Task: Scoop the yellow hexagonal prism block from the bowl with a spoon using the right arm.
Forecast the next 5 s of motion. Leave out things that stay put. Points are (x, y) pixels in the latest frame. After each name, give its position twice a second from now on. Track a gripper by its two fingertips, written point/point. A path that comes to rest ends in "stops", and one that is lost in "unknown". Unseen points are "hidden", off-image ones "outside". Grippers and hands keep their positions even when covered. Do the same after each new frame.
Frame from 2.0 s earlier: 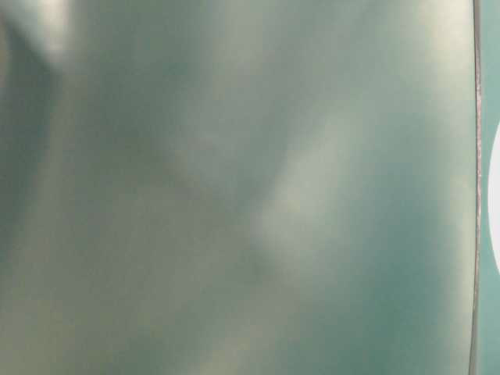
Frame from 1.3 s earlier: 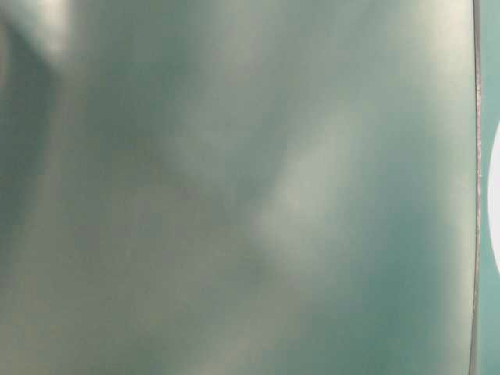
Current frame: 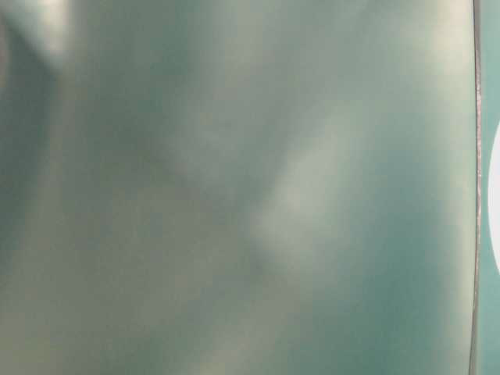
red plastic spoon: hidden hidden hidden hidden hidden hidden hidden (491, 14) (457, 55) (464, 84) (484, 81)
robot's right gripper: outside outside outside outside outside outside outside outside (425, 35)/(425, 51) (452, 81)/(451, 91) (484, 86)/(476, 91)

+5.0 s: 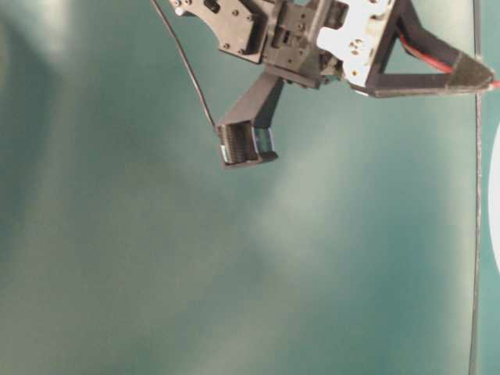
red plastic spoon: (484, 81) (479, 95) (478, 132) (483, 170) (477, 180) (475, 138) (474, 96) (466, 106) (469, 147) (474, 179) (479, 186)
white bowl: (495, 197) (495, 197) (495, 197) (495, 197) (495, 197) (495, 197) (495, 197) (495, 197) (495, 196) (492, 184) (492, 183)
robot's right gripper: (485, 86)/(477, 91) outside/(496, 115) outside/(492, 156) (486, 184)/(474, 180) (467, 193)/(458, 189) (433, 108)/(435, 108) (474, 93)/(472, 92) outside/(497, 112) outside/(492, 160) (484, 214)/(476, 201) outside/(491, 199)

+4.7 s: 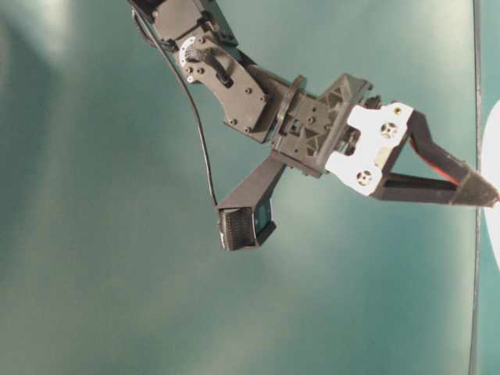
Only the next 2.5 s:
red plastic spoon: (477, 194) (480, 180) (484, 167) (441, 156) (376, 132) (317, 105)
yellow hexagonal prism block: hidden hidden hidden (434, 227) (384, 201) (317, 166)
white bowl: (491, 179) (492, 187) (494, 195) stops
robot's right gripper: (486, 214)/(478, 202) (495, 201)/(485, 190) (489, 184)/(479, 176) (434, 159)/(429, 154) (352, 100)/(352, 104) (295, 71)/(298, 80)

